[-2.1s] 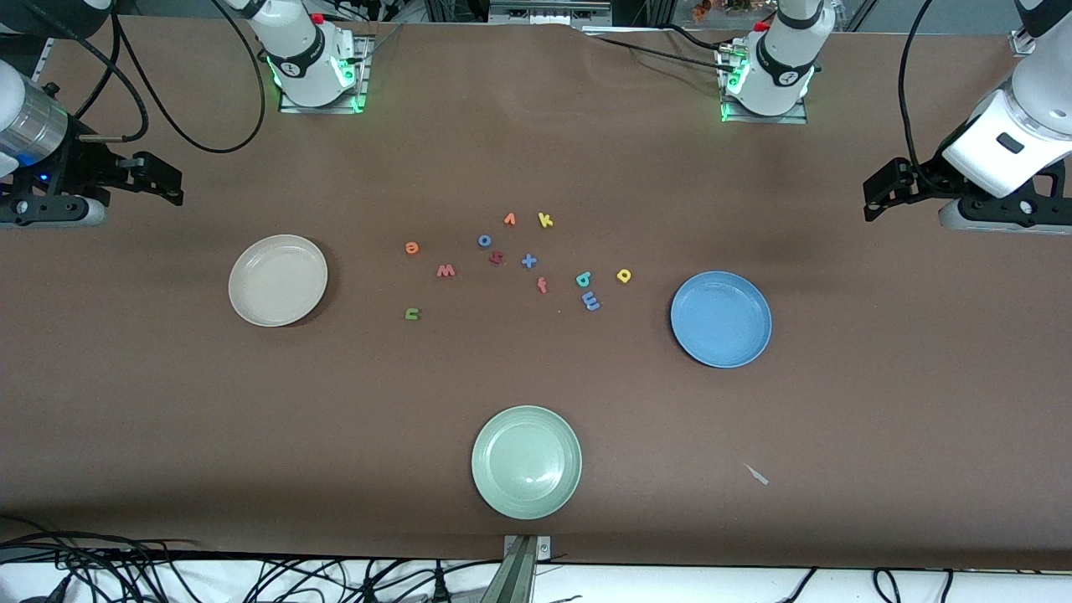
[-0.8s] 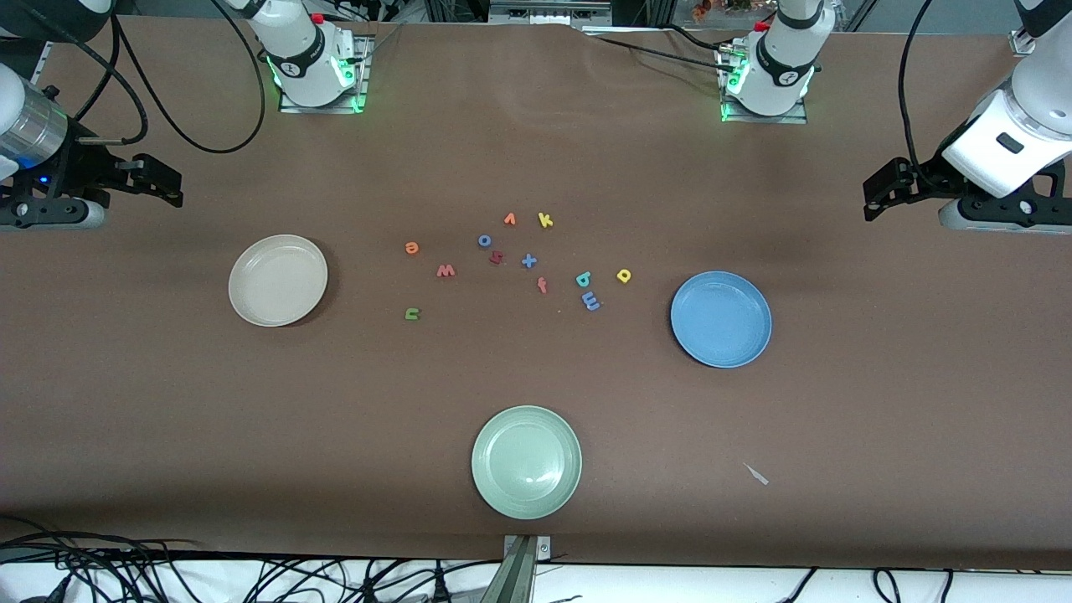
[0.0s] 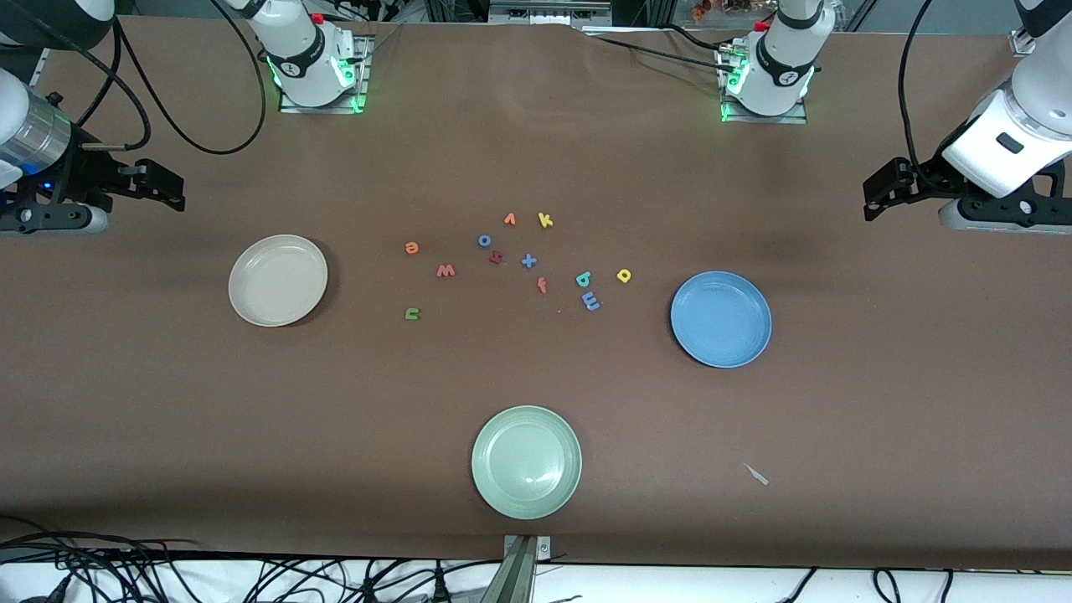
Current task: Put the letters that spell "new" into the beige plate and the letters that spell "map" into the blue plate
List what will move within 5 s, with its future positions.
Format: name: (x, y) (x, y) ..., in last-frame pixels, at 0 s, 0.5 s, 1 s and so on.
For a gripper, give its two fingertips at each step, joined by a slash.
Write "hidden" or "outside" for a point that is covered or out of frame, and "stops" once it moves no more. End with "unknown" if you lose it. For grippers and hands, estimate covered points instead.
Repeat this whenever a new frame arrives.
robot's left gripper: (868, 216)/(937, 219) (868, 216)/(937, 219) (868, 216)/(937, 219) (868, 215)/(937, 219) (868, 215)/(936, 219) (868, 215)/(936, 219) (868, 215)/(937, 219) (852, 213)/(920, 218) (765, 258)/(823, 267) (646, 299)/(697, 295) (576, 306)/(619, 295)
robot's right gripper: (114, 206)/(180, 205) (115, 207)/(180, 206) (115, 207)/(180, 206) (115, 207)/(180, 206) (115, 207)/(180, 206) (115, 207)/(180, 206) (115, 207)/(180, 206) (115, 207)/(181, 206) (121, 210)/(186, 209) (219, 244)/(277, 235) (302, 287)/(354, 282)

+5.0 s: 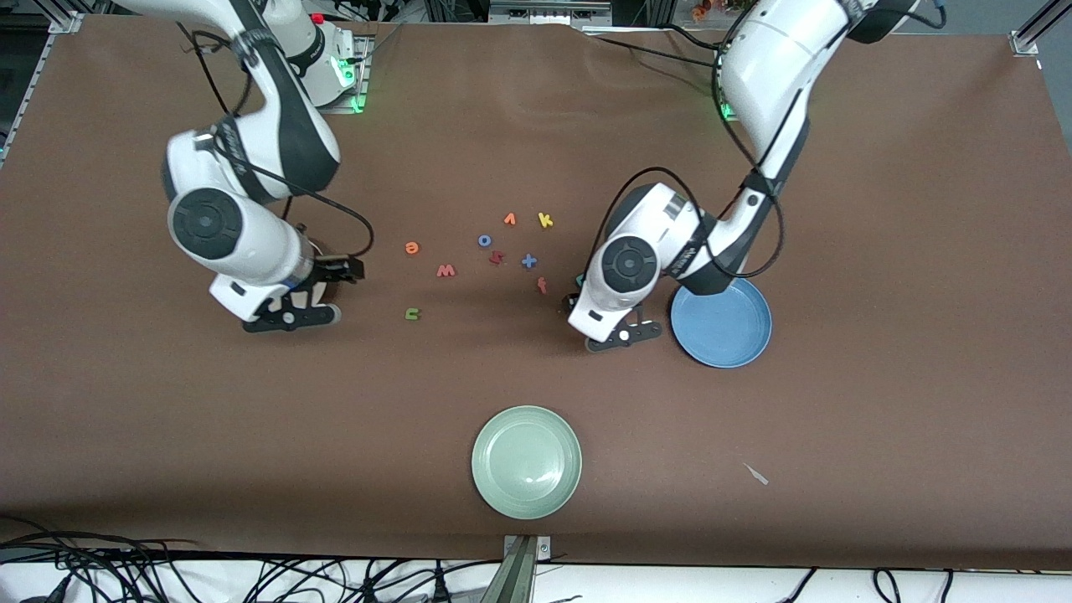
robot's left gripper: (580, 307)/(624, 296) (567, 308)/(608, 294) (575, 304)/(602, 294) (580, 302)/(591, 298) (614, 308)/(627, 305) (685, 306)/(698, 306) (708, 314)/(721, 316) (677, 304)/(717, 310) (617, 281)/(662, 271) (599, 285)/(637, 266) (604, 282)/(634, 267)
robot's right gripper: (296, 283)/(348, 278) (357, 302)/(403, 304) (378, 308)/(421, 312) (384, 308)/(422, 312) (393, 310)/(424, 314) (401, 313)/(417, 315) (404, 316)/(416, 318) (398, 310)/(411, 311) (360, 298)/(374, 298) (301, 282)/(314, 280) (280, 275)/(296, 271)

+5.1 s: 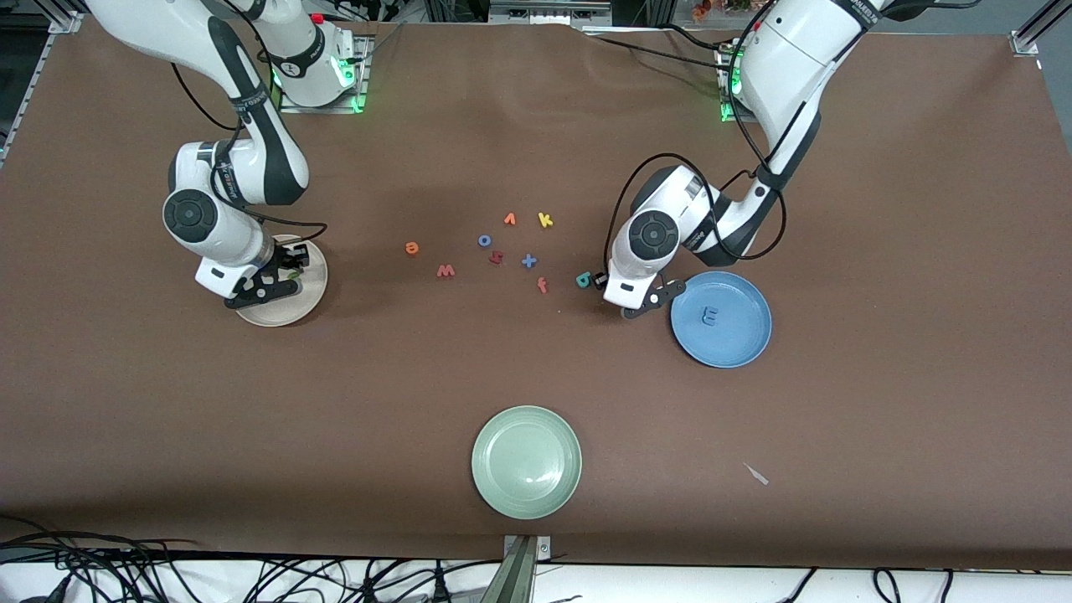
robot's left gripper: (607, 281)/(631, 268) (612, 281)/(633, 269) (617, 278)/(628, 272) (640, 277)/(653, 272) (719, 298)/(733, 296) (716, 292)/(731, 291) (668, 296)/(712, 296) (587, 271)/(632, 264) (561, 272)/(604, 267) (562, 281)/(604, 277) (566, 278)/(595, 276)
robot's right gripper: (277, 275)/(298, 270) (307, 268)/(350, 265) (363, 250)/(405, 253) (388, 251)/(429, 252) (396, 252)/(429, 253) (400, 251)/(424, 252) (405, 252)/(418, 252) (395, 252)/(407, 252) (320, 268)/(334, 266) (272, 271)/(290, 267) (293, 275)/(338, 272)

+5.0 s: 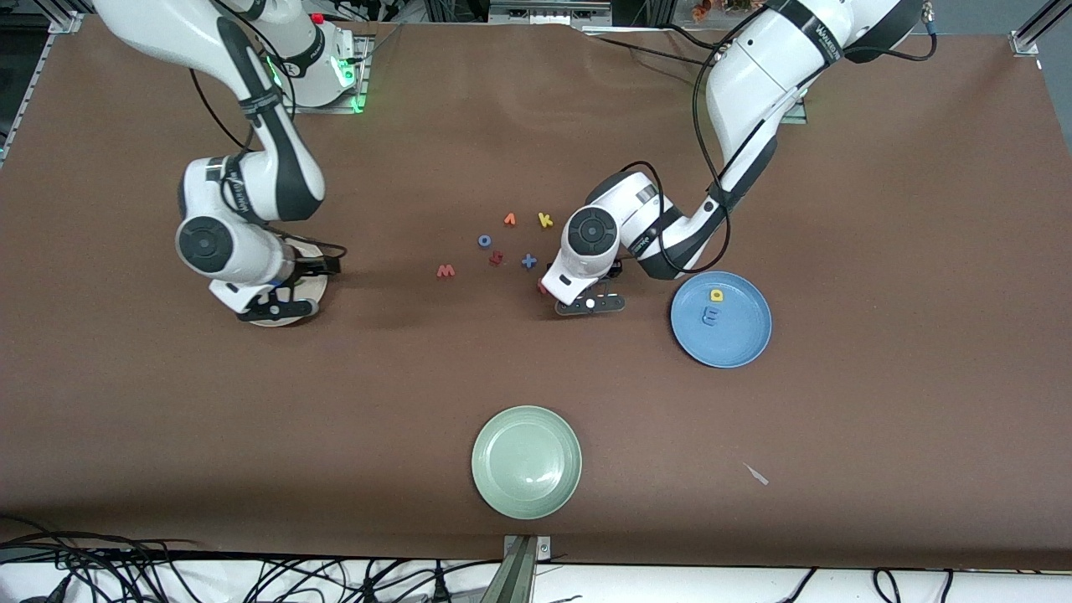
robot's left gripper: (566, 278)/(597, 276) (575, 278)/(588, 277) (591, 285)/(604, 283) (677, 308)/(692, 309) (696, 323)/(711, 324) (689, 332)/(736, 336) (743, 328)/(804, 328) (849, 270)/(918, 267) (870, 234)/(937, 233) stops
robot's right gripper: (286, 275)/(331, 271) (354, 265)/(399, 269) (411, 278)/(454, 278) (423, 276)/(465, 275) (424, 271)/(460, 271) (431, 272)/(454, 272) (433, 272)/(452, 272) (434, 272)/(452, 272) (398, 272)/(416, 269) (317, 269)/(337, 267) (266, 264)/(285, 263)

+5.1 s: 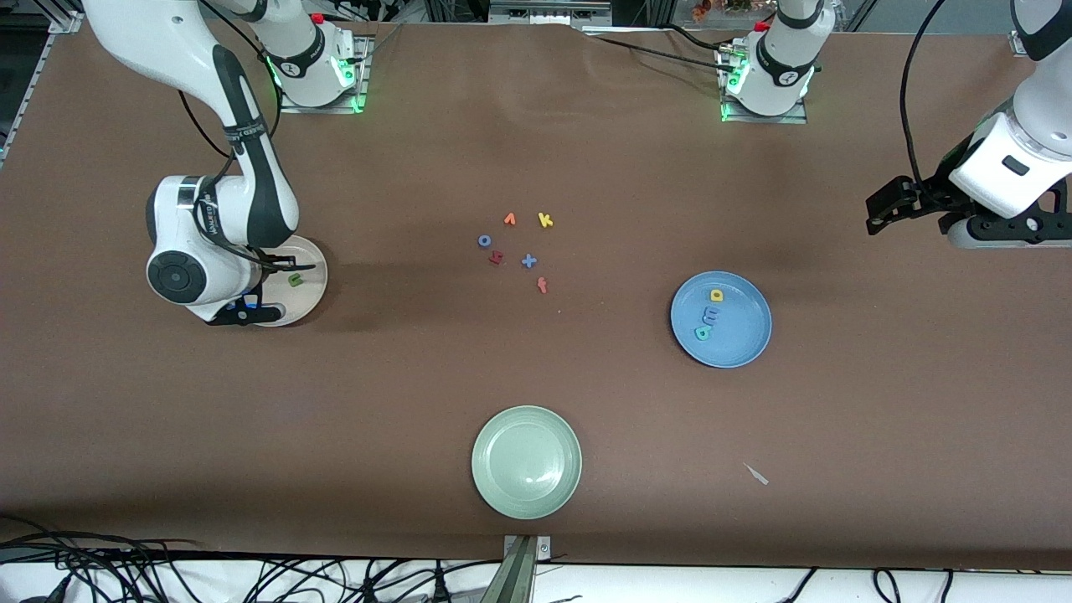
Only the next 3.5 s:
robot's right gripper: (262, 263)/(283, 262) (236, 259)/(286, 256) (223, 240)/(278, 235) (214, 223)/(272, 213) (150, 217)/(215, 209) (112, 199)/(181, 194) (96, 193)/(165, 190) (107, 192)/(175, 191)

